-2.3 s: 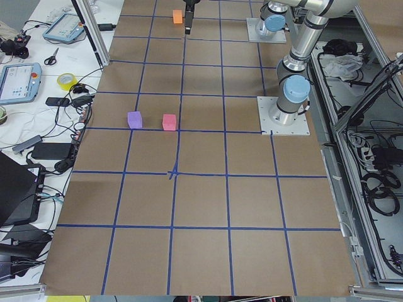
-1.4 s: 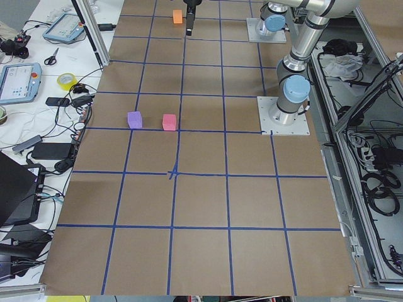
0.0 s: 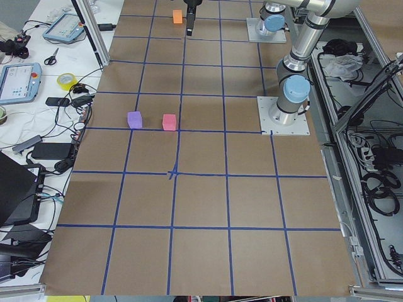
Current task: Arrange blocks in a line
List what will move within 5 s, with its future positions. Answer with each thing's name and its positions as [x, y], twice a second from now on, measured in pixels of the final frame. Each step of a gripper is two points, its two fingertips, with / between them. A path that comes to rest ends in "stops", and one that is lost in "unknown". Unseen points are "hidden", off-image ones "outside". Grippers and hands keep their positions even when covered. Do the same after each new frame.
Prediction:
orange block: [178, 16] [178, 16] [178, 16] [178, 16] [178, 16] [178, 16] [178, 16] [172, 21] [166, 27] [167, 40] [169, 53]
robot's right gripper: outside outside outside [176, 11]/[175, 4] [177, 18]/[176, 11] [177, 20]/[175, 14] [177, 21]/[176, 16] [172, 20]/[171, 16] [165, 31]/[165, 26] [166, 49]/[167, 44] [168, 63]/[168, 57]

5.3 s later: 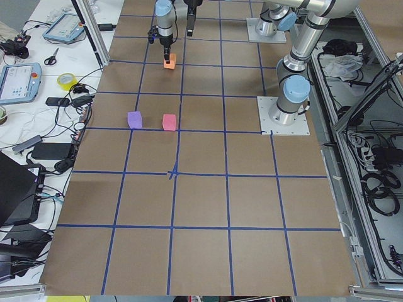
robot's left gripper: [189, 37]/[190, 25] [189, 37]/[190, 25] [188, 36]/[189, 24] [183, 40]/[184, 27] [182, 40]/[182, 28] [182, 41]/[183, 28] [178, 41]/[179, 29] [171, 51]/[172, 39] [163, 56]/[164, 44] [162, 63]/[164, 52] [165, 67]/[166, 56]
robot's right gripper: [169, 66]/[170, 60] [170, 67]/[171, 61] [171, 68]/[171, 62] [170, 69]/[171, 63] [170, 69]/[171, 63] [170, 71]/[170, 61] [167, 58]/[168, 48] [174, 17]/[176, 8] outside stops

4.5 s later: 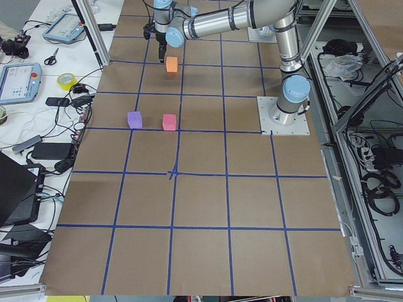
orange block: [172, 64] [172, 64] [172, 64] [171, 64] [167, 63] [159, 68] [150, 84] [148, 96] [149, 104] [150, 109] [151, 114]
robot's left gripper: [162, 63]/[164, 52] [165, 67]/[166, 56] [168, 69]/[169, 59] [170, 71]/[170, 62] [166, 66]/[166, 60] [154, 72]/[155, 65] [145, 88]/[146, 81] [144, 103]/[146, 95] [146, 111]/[148, 103] [146, 115]/[148, 107] [148, 119]/[149, 111]

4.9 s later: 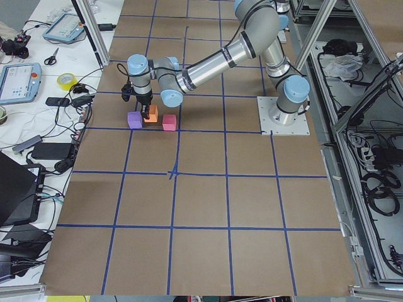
robot's left gripper: [147, 118]/[149, 110] [149, 121]/[150, 113] [150, 123]/[152, 115] [151, 124]/[152, 116] [151, 125]/[152, 117] [151, 126]/[153, 116] [149, 124]/[151, 111] [154, 102]/[157, 88] [168, 66]/[172, 53] [181, 48]/[185, 36] [187, 43]/[189, 31]

